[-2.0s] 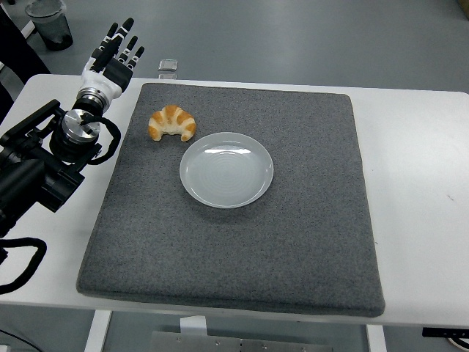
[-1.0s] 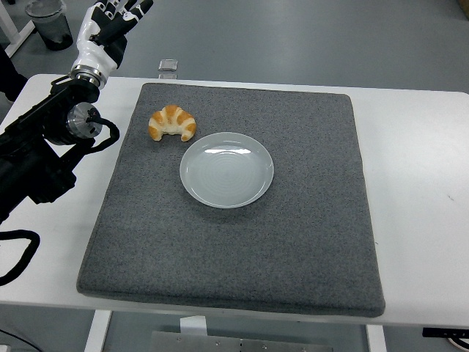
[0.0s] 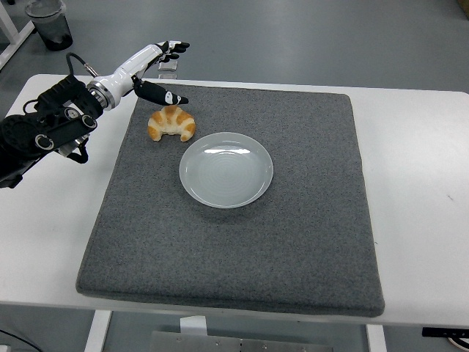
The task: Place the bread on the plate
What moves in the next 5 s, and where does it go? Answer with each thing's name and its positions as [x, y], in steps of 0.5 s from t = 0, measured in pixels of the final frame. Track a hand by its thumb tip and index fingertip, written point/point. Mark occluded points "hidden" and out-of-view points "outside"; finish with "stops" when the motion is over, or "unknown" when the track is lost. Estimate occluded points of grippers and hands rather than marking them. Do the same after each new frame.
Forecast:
croissant: [171, 122] [171, 122] [171, 122] [171, 122] [171, 122] [171, 122] [171, 122] [172, 124] [172, 125] [177, 113] [178, 87]
black and white robot hand: [187, 101]/[189, 45] [180, 130]/[195, 81] [169, 129]/[182, 81] [172, 136]/[186, 87] [179, 141]/[192, 93] [177, 140]/[189, 93] [178, 137]/[190, 104] [178, 136]/[189, 114] [178, 137]/[189, 116] [182, 125]/[193, 104] [184, 100]/[196, 78]

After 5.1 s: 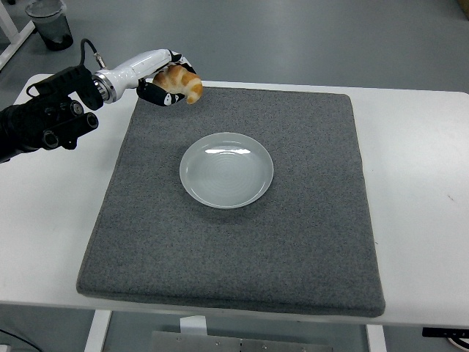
croissant: [177, 84] [187, 49] [216, 39] [251, 70] [265, 135] [253, 159] [238, 167] [222, 168] [219, 170] stops
black and white robot hand: [184, 96]/[196, 74] [194, 63]/[207, 38] [223, 54]/[240, 27] [255, 85]/[276, 59] [267, 147]/[291, 128] [255, 170]/[277, 153] [240, 177]/[262, 161] [223, 177]/[246, 162] [220, 180]/[243, 164] stops

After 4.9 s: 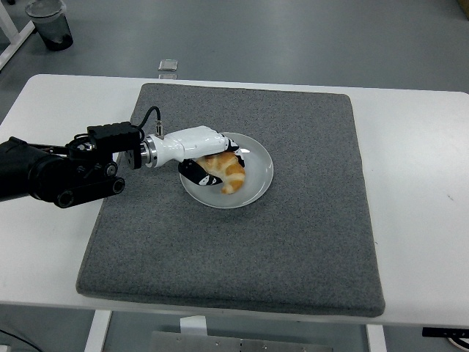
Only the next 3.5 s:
croissant: [221, 172] [221, 170] [227, 167] stops
black and white robot hand: [222, 181]/[244, 166] [222, 180]/[244, 164] [229, 177]/[251, 161] [230, 177]/[258, 149] [233, 173]/[266, 131] [248, 154]/[275, 101] [246, 100]/[237, 44] [207, 58]/[182, 30]

